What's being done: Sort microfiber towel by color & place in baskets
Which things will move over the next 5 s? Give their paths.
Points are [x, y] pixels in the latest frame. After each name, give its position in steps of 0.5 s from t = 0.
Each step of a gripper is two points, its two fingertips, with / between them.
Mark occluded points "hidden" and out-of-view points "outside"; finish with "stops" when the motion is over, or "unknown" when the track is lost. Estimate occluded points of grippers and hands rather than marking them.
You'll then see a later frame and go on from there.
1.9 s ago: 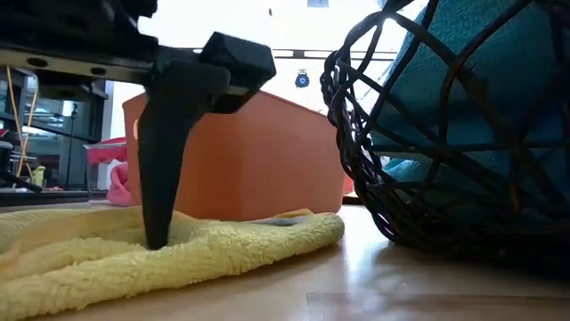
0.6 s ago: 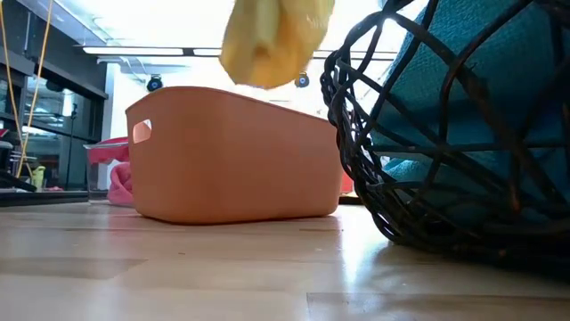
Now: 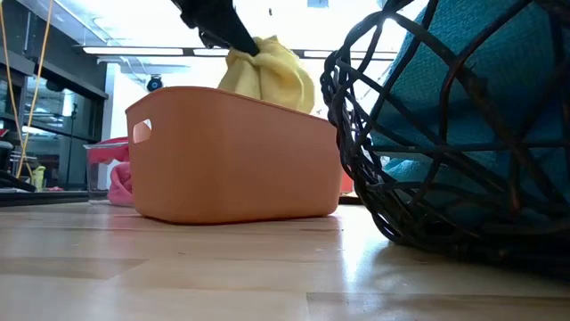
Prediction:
yellow microfiber towel: [383, 193] [383, 193] [383, 193] [383, 193] [383, 193] [383, 193] [379, 191] [362, 178] [337, 156] [312, 134] [295, 121]
robot's left gripper: [257, 58]/[257, 56] [240, 27]/[236, 9] outside outside outside [221, 4]/outside outside outside outside outside outside
robot's right gripper: outside outside/[372, 2] [337, 82]/[355, 85] [341, 134]/[355, 136] [364, 173]/[381, 172] [385, 203]/[406, 198] [394, 218]/[403, 217] [358, 130]/[358, 130] [285, 31]/[285, 31] [254, 78]/[256, 84] [266, 34]/[277, 75]

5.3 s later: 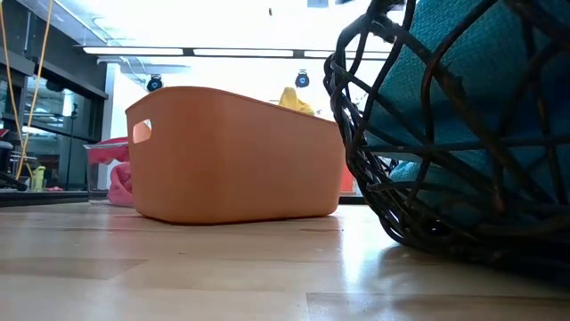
robot's left gripper: outside outside [161, 26]/[161, 26] [159, 26]/[159, 26] [165, 52]/[165, 52] [166, 71]/[166, 71] [165, 73]/[165, 73] [165, 74]/[165, 74] [151, 52]/[151, 52] [137, 68]/[137, 68] [137, 70]/[137, 70]
robot's right gripper: [334, 26]/[339, 50] [414, 51]/[414, 52] [416, 17]/[416, 17] [421, 13]/[421, 13] [481, 2]/[481, 2] [485, 38]/[485, 38] [466, 85]/[466, 85] stops

